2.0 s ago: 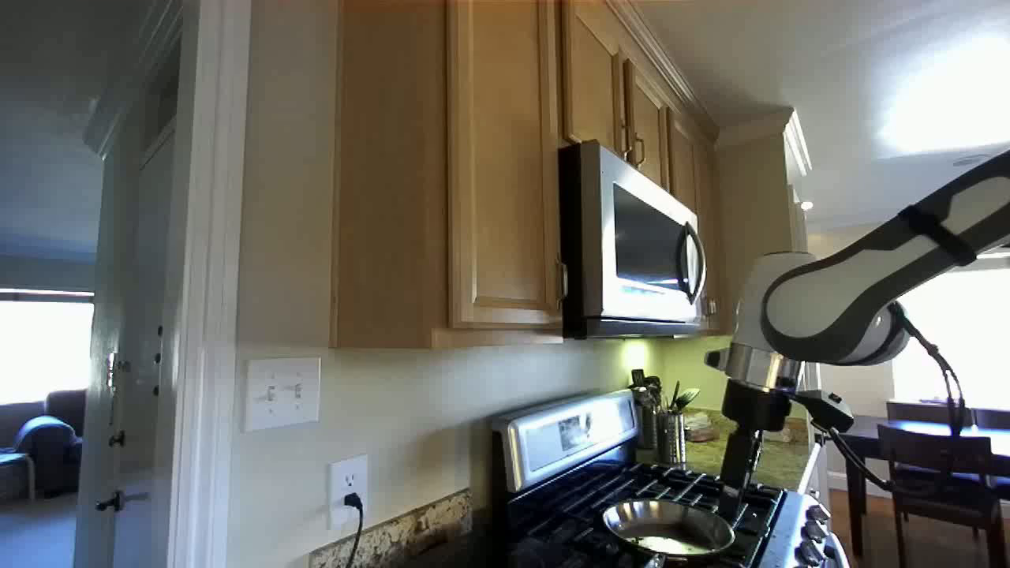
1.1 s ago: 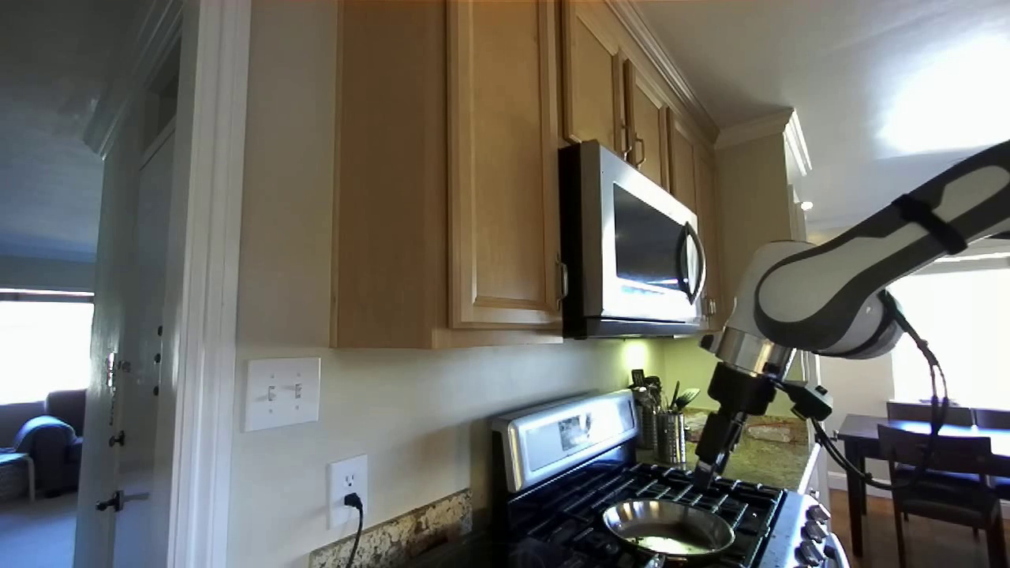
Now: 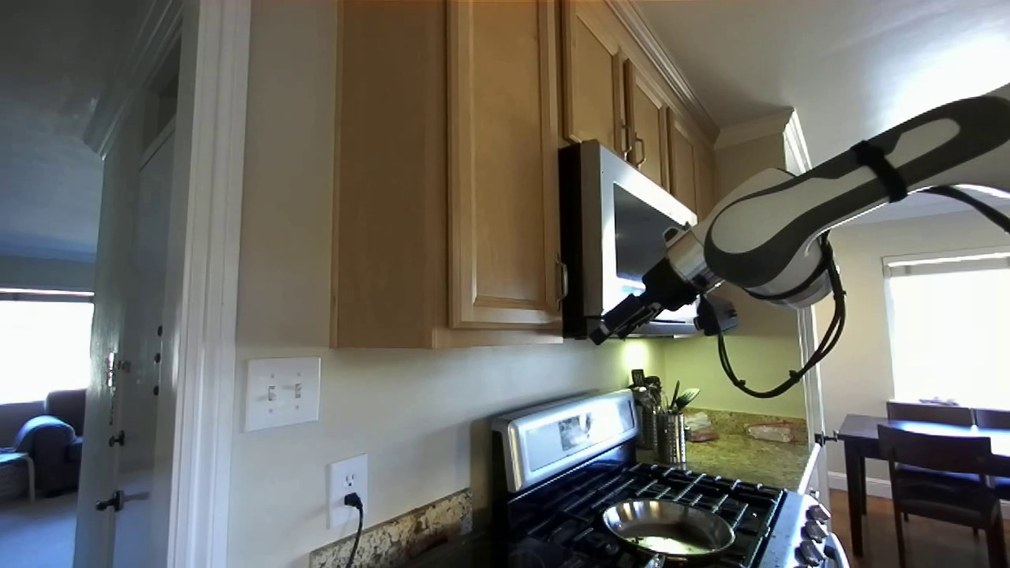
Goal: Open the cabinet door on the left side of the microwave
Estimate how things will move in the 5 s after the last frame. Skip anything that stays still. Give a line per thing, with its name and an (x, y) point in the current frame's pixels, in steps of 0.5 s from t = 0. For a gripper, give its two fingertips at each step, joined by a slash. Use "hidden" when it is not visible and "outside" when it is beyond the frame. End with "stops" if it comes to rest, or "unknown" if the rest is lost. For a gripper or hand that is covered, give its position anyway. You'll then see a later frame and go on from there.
gripper: (618, 334)/(596, 340) (618, 331)/(595, 337) (616, 283)/(592, 285) (605, 271)/(580, 276) (584, 267)/(559, 273) (579, 268)/(562, 273) (572, 280)/(567, 281) (570, 282)/(569, 283) (564, 288)/(563, 289) (567, 286)/(566, 287) (590, 276)/(581, 282)

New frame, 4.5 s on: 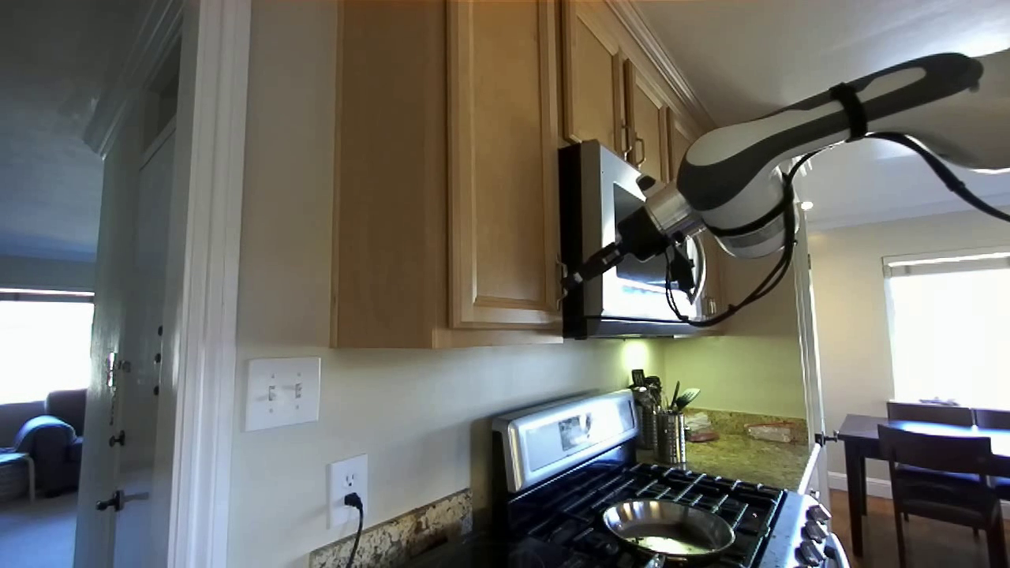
wooden cabinet door: (507, 161) (507, 161) (507, 161) (507, 161) (507, 161) (507, 161) (507, 161) (507, 161) (512, 161) (519, 161) (529, 161)
gripper: (567, 286)/(566, 287) (591, 276)/(582, 282) (603, 280)/(583, 287) (586, 274)/(563, 280) (572, 270)/(548, 274) (572, 282)/(552, 286) (565, 291)/(556, 293) (564, 291)/(558, 293) (572, 291)/(568, 292) (590, 289)/(586, 290) (612, 287)/(608, 289)

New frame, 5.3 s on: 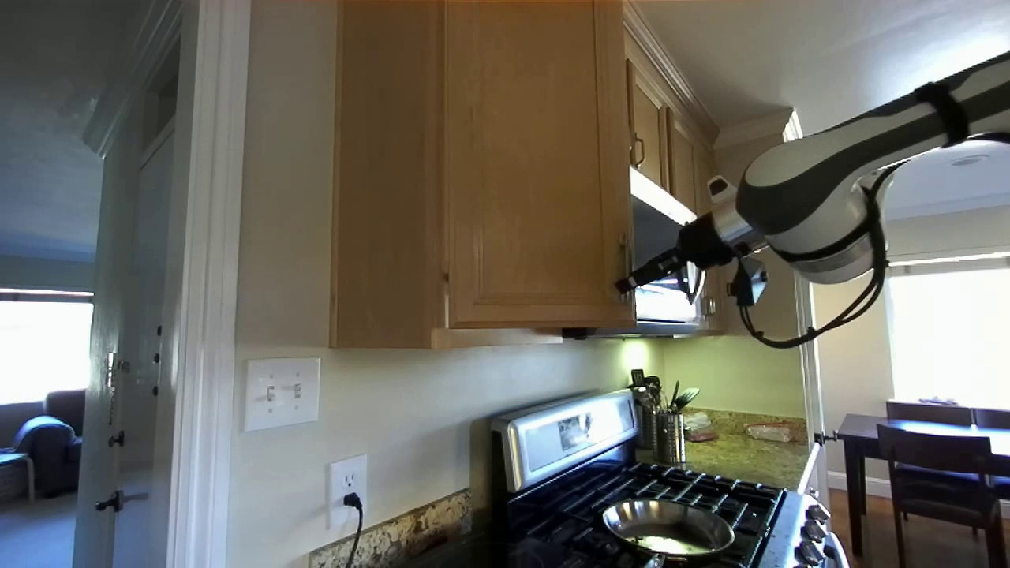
gripper: (627, 285)/(620, 289) (655, 292)/(649, 302) (674, 348)/(677, 354) (705, 398)/(710, 407) (753, 374)/(752, 386) (731, 326)/(718, 334) (671, 317)/(653, 321) (616, 317)/(599, 316) (584, 319)/(574, 316) (589, 324)/(575, 322) (639, 377)/(617, 379)

